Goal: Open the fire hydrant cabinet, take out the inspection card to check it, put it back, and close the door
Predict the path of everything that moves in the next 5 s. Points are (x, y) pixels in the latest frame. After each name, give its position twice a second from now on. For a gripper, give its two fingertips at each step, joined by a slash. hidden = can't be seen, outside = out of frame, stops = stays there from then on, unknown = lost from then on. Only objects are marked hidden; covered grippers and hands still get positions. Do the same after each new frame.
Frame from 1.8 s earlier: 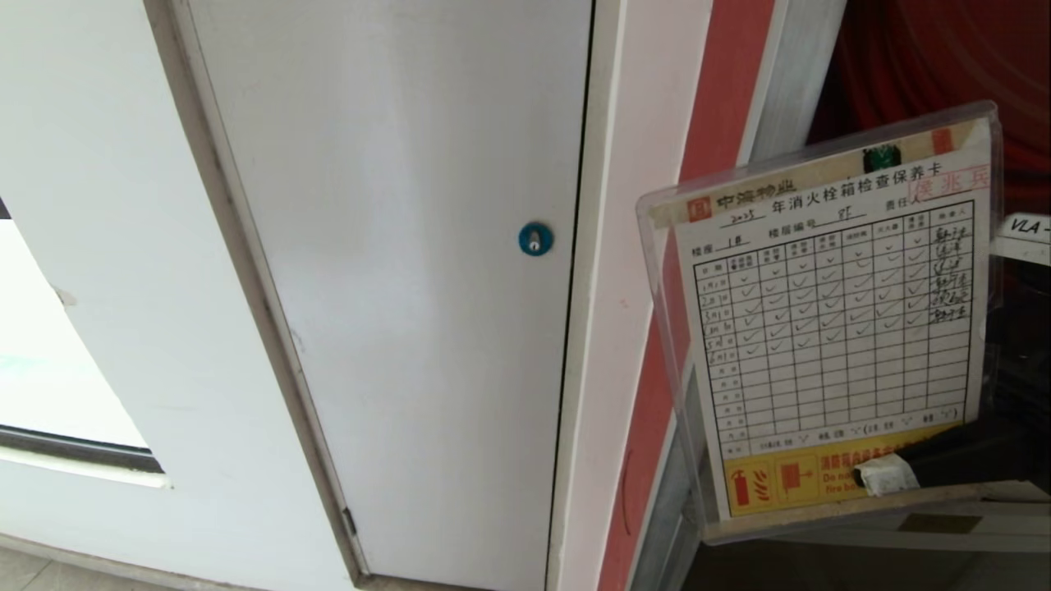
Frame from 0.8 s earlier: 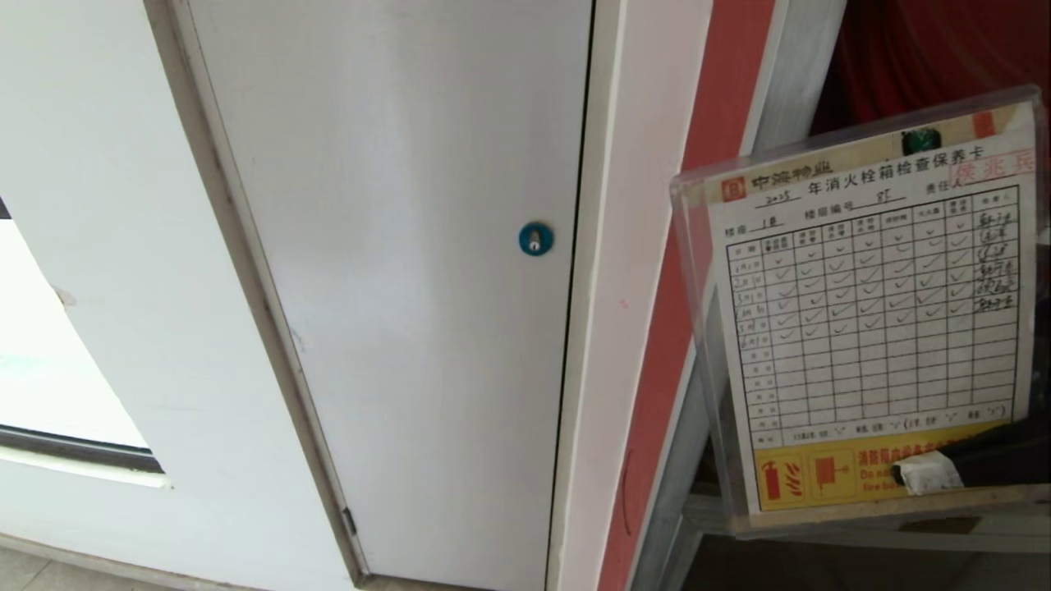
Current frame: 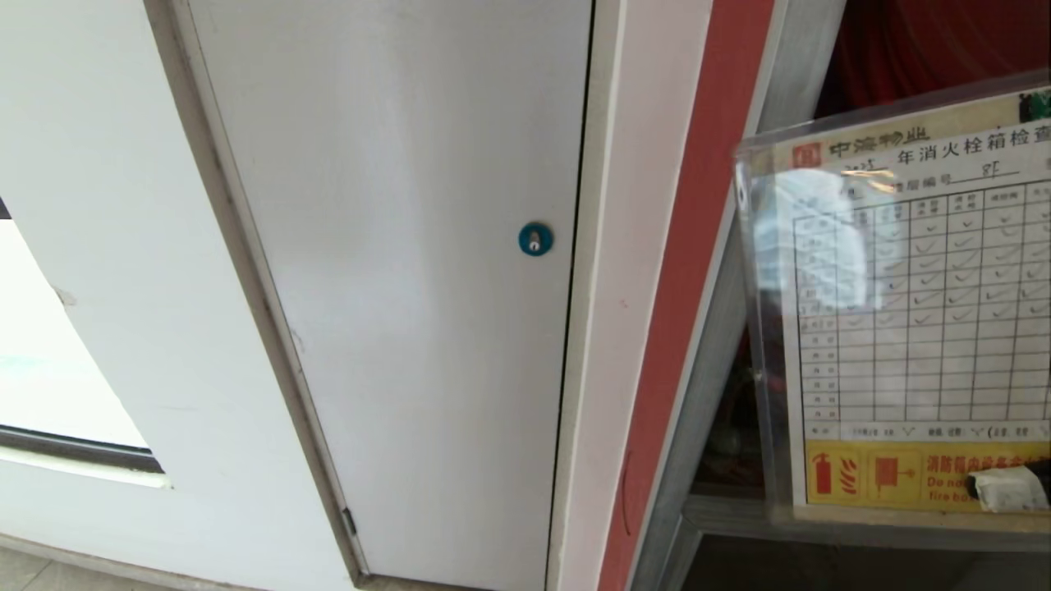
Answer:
inspection card in clear plastic sleeve: (936, 309) (878, 254) (820, 199) (764, 175) (709, 172) (655, 212) (632, 260) (640, 281) (661, 286) (694, 290) (793, 266)
right gripper: (967, 486)/(975, 474) (877, 438)/(886, 429) (787, 390)/(796, 383) (720, 371)/(730, 364) (668, 371)/(678, 364) (632, 410)/(643, 402) (624, 451)/(635, 442) (638, 470)/(648, 460) (660, 477)/(670, 466) (688, 477)/(697, 466) (795, 455)/(803, 444)

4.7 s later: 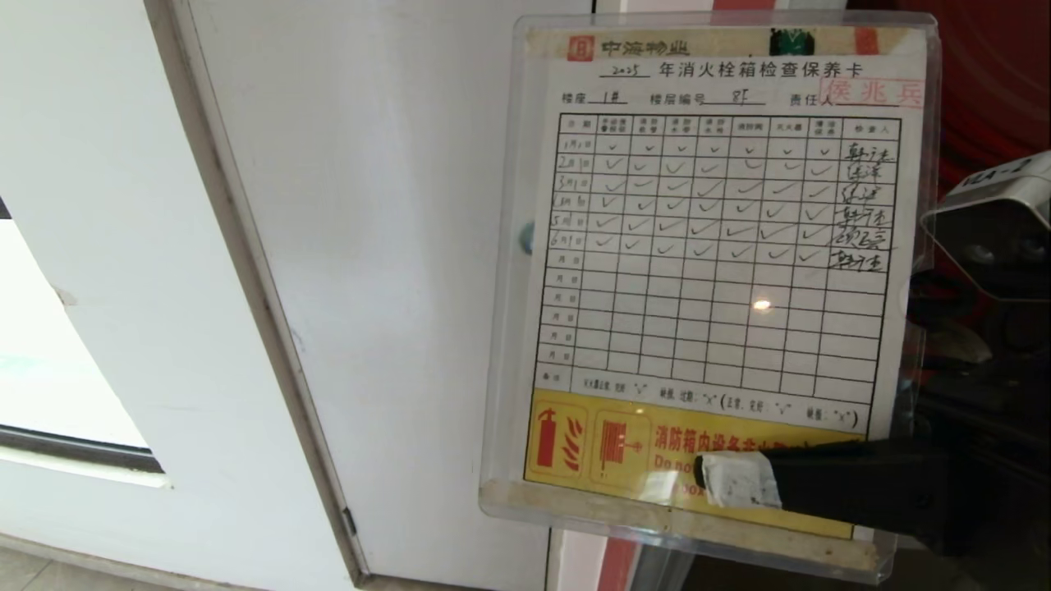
inspection card in clear plastic sleeve: (706, 291) (836, 254) (966, 217) (1005, 243) (1008, 246) (999, 246) (990, 245) (981, 244) (974, 241) (948, 249) (936, 244)
right gripper: (698, 476)/(706, 465) (842, 444)/(851, 433) (987, 412)/(995, 402) outside outside outside outside outside outside (1008, 256)/(1008, 266) (986, 250)/(986, 259)

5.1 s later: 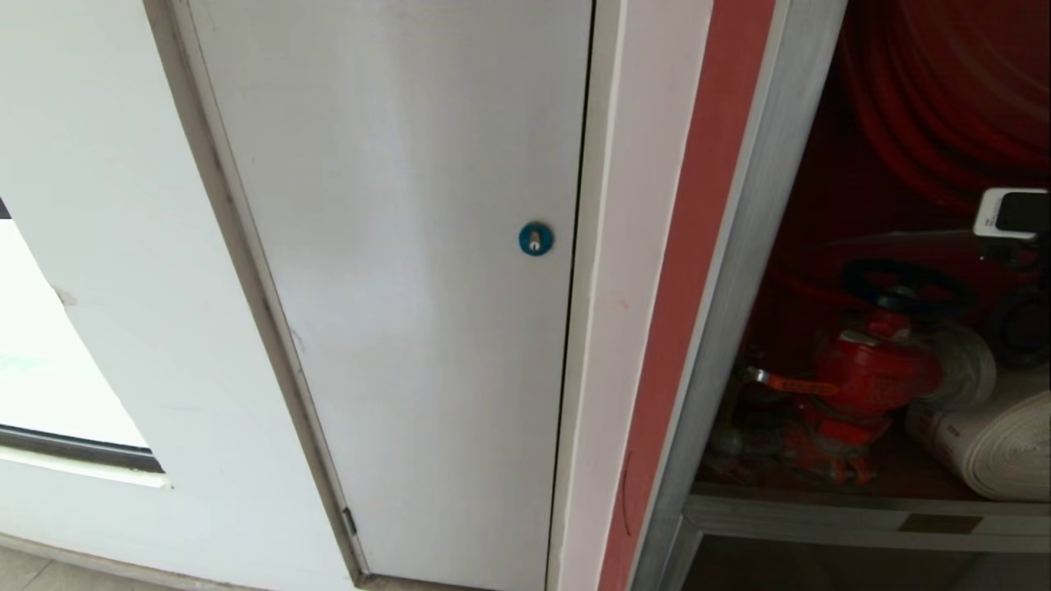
inspection card in clear plastic sleeve: (933, 243) (925, 252) (923, 268) stops
right gripper: (980, 248)/(980, 258) (971, 250)/(971, 267) (980, 255)/(980, 287) (1001, 270)/(999, 311) (1015, 282)/(1012, 325) outside outside outside outside outside outside

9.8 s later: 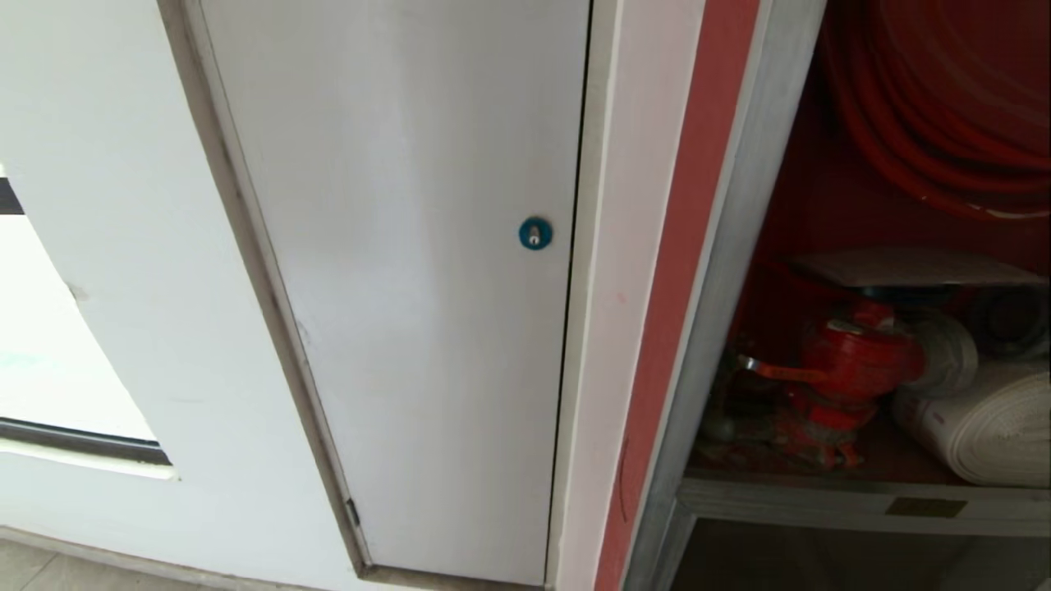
inspection card in clear plastic sleeve: (916, 268) (855, 238) (805, 218) (784, 209) (767, 201) (750, 194) stops
metal-framed glass cabinet door: hidden hidden (1035, 378) (1028, 356) (1020, 331) (1012, 305) stops

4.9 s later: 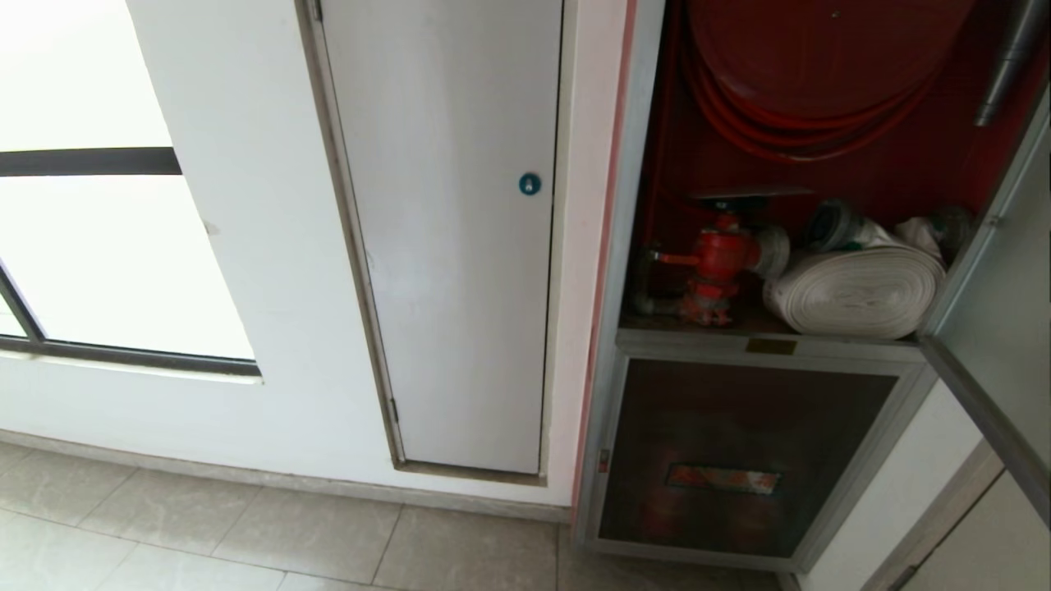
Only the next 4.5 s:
metal-framed glass cabinet door: (1012, 304) (1012, 304) (1012, 304) (1012, 304) (1012, 304) (1011, 308) (1009, 318) (1006, 333) (998, 347) (972, 316)

